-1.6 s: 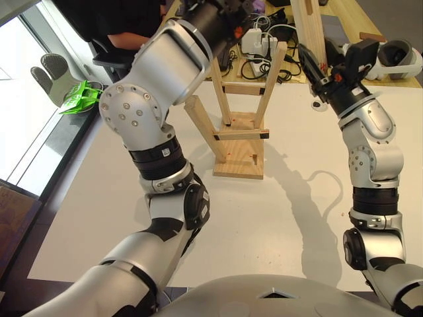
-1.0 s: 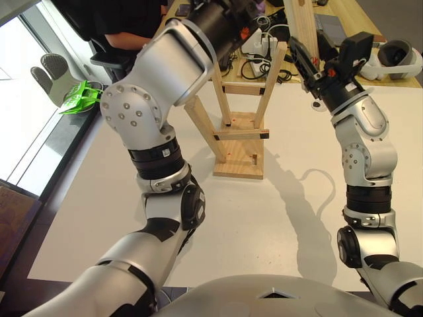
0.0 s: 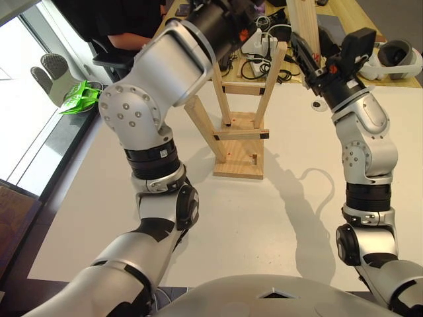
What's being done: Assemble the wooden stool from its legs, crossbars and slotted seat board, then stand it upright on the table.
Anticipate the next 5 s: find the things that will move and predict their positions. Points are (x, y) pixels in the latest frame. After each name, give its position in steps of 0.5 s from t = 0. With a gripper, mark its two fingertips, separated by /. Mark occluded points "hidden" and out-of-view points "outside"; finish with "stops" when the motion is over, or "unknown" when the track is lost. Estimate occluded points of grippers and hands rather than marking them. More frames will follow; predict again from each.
slotted wooden leg: (302, 12) (288, 17) (275, 22) (267, 25) (267, 24) (267, 21) (269, 21) (273, 24) (249, 18) (245, 18) (267, 26)
right gripper: (293, 32)/(319, 27) (283, 45)/(309, 36) (273, 58)/(298, 44) (268, 65)/(294, 48) (269, 62)/(295, 42) (268, 59)/(294, 38) (266, 61)/(293, 35) (261, 64)/(293, 28) (272, 64)/(302, 31) (278, 61)/(307, 26) (279, 64)/(299, 35)

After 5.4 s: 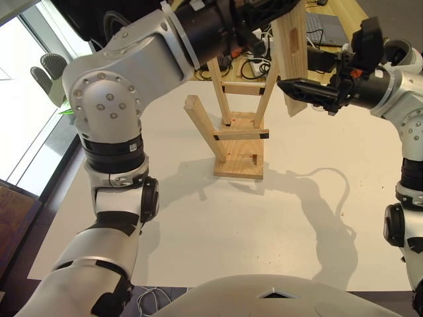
slotted wooden leg: (290, 38) (297, 56) (299, 70) (297, 80) (296, 81) (296, 81) (296, 87) (295, 95) (294, 93) (289, 96) (290, 98)
left gripper: (301, 0)/(290, 0) (325, 42)/(309, 28) (325, 61)/(312, 44) (322, 75)/(309, 56) (321, 77)/(309, 58) (322, 72)/(308, 52) (324, 62)/(309, 40) (330, 50)/(313, 28) (331, 46)/(315, 29) (325, 53)/(310, 35) (323, 63)/(305, 38)
right gripper: (277, 83)/(294, 51) (288, 88)/(309, 44) (291, 97)/(315, 46) (290, 103)/(317, 53) (283, 104)/(304, 71) (281, 100)/(299, 76) (282, 103)/(298, 82) (282, 111)/(298, 90) (279, 109)/(298, 80) (276, 98)/(295, 65) (279, 92)/(296, 66)

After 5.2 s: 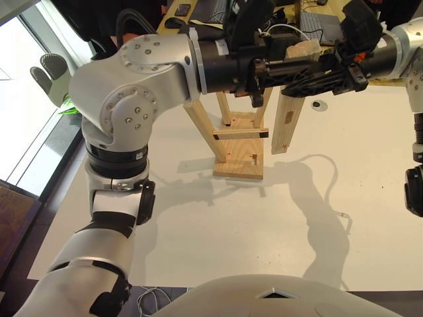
slotted wooden leg: (292, 98) (309, 94) (320, 101) (321, 121) (304, 137) (296, 138) (301, 135) (293, 127) (285, 123) (280, 122) (273, 120)
wooden stool assembly: (236, 120) (236, 120) (236, 120) (236, 120) (236, 120) (236, 120) (239, 122) (239, 121) (234, 122) (231, 123) (227, 122)
left gripper: (323, 66)/(303, 38) (281, 0)/(261, 0) (163, 0)/(135, 0) (172, 15)/(148, 22) (176, 9)/(151, 18) (181, 9)/(157, 17) (175, 3)/(151, 11) (175, 5)/(151, 13) (175, 13)/(152, 22) (172, 18)/(149, 28) (170, 16)/(147, 26)
right gripper: (281, 92)/(298, 70) (301, 81)/(316, 67) (330, 75)/(347, 81) (341, 97)/(357, 106) (323, 117)/(337, 125) (314, 118)/(328, 126) (315, 115)/(329, 123) (302, 104)/(319, 108) (289, 100)/(308, 102) (280, 100)/(299, 101) (272, 100)/(291, 101)

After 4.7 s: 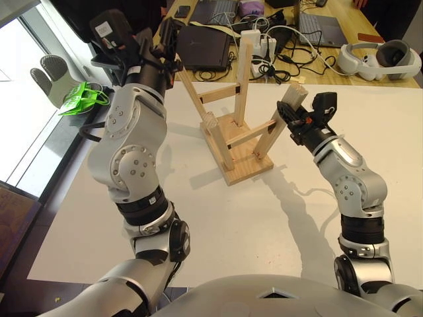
slotted wooden leg: (279, 122) (270, 119) (260, 116) (258, 115) (258, 115) (257, 115) (257, 115) (256, 115) (257, 115) (258, 116) (267, 110)
wooden stool assembly: (231, 124) (224, 121) (218, 118) (216, 117) (216, 117) (215, 117) (215, 116) (215, 116) (215, 116) (215, 117) (222, 114)
left gripper: (171, 18)/(147, 28) (169, 14)/(147, 25) (168, 11)/(147, 22) stops
right gripper: (278, 102)/(297, 102) (269, 98)/(287, 99) (259, 94)/(277, 96) (256, 93)/(275, 95) (256, 93)/(274, 95) (255, 93)/(274, 95) (255, 93)/(273, 95) (255, 91)/(276, 92) (250, 101)/(274, 100) (246, 114)/(269, 112) (274, 85)/(293, 85)

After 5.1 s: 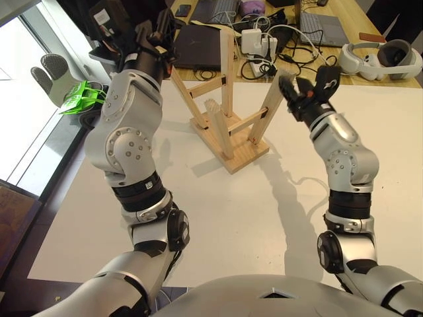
slotted wooden leg: (270, 108) (270, 108) (268, 108) (268, 110) (267, 110) (267, 110) (267, 111) (266, 112) (265, 111) (264, 111) (251, 129)
wooden stool assembly: (223, 114) (223, 114) (222, 114) (221, 114) (220, 115) (220, 115) (220, 115) (219, 116) (219, 116) (219, 116) (217, 122)
left gripper: (168, 8)/(147, 19) (166, 7)/(145, 18) (167, 6)/(146, 17) outside outside outside outside outside outside (141, 76)/(110, 81) (154, 111)/(126, 114)
right gripper: (282, 77)/(299, 77) (317, 0)/(332, 0) (273, 48)/(287, 37) (296, 29)/(318, 24) (301, 5)/(323, 4) (270, 25)/(294, 21) (241, 73)/(262, 67) (240, 112)/(256, 109) (260, 101)/(273, 99) (280, 90)/(291, 90) (263, 99)/(277, 100)

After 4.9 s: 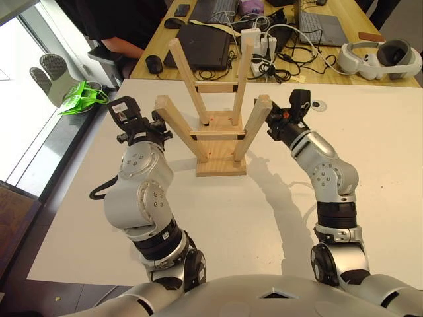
slotted wooden leg: (252, 129) (249, 131) (265, 125) (267, 123) (267, 121) (266, 120) (266, 120) (272, 119) (281, 117) (285, 116) (285, 116)
wooden stool assembly: (217, 122) (217, 122) (226, 120) (228, 120) (231, 116) (235, 110) (236, 109) (239, 110) (243, 110) stops
left gripper: (155, 112)/(127, 115) (152, 108)/(124, 111) (172, 103)/(143, 106) (159, 78)/(130, 81) (154, 64)/(124, 68) (153, 59)/(124, 63) (156, 61)/(126, 66) stops
right gripper: (255, 100)/(268, 100) (296, 96)/(313, 102) (294, 98)/(315, 106) (308, 28)/(324, 30) (298, 14)/(312, 14) (273, 38)/(286, 38) (270, 60)/(286, 60) (277, 92)/(295, 91) (286, 98)/(305, 96) stops

